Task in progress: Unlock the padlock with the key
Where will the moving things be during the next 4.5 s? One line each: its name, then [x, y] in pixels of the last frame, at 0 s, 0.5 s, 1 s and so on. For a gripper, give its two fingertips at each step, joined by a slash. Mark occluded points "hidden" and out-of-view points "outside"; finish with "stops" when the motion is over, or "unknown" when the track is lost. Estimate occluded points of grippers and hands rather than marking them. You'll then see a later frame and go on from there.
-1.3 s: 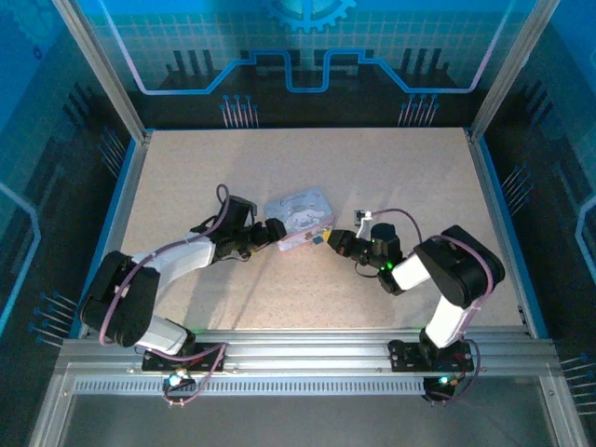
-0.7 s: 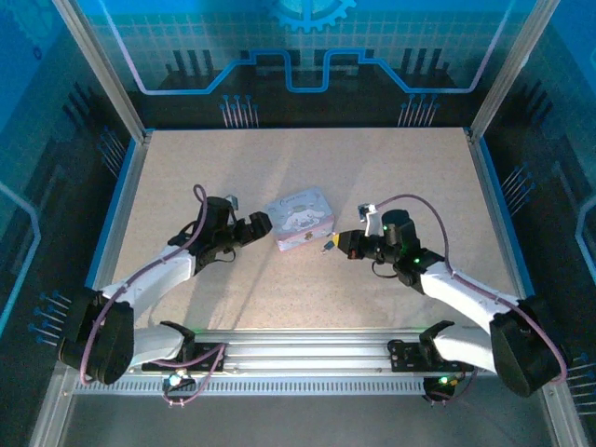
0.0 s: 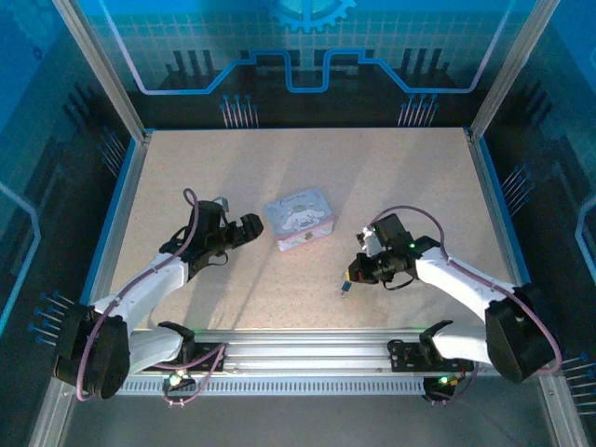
robot's left gripper: [232, 236]/[257, 224] [232, 237]/[257, 225] [231, 236]/[256, 224] [224, 231]/[249, 218] [198, 221]/[228, 208] [191, 222]/[222, 212] [190, 215]/[223, 211] [188, 214]/[221, 211] [194, 214]/[226, 214] [196, 213]/[227, 214]
robot's right gripper: [349, 277]/[350, 277] [346, 282]/[347, 282] [340, 273]/[348, 274] [354, 245]/[373, 247] [394, 224]/[428, 223] [410, 227]/[443, 229] [401, 215]/[434, 215] [388, 217]/[419, 214] [388, 207]/[419, 204] [388, 207]/[419, 204]

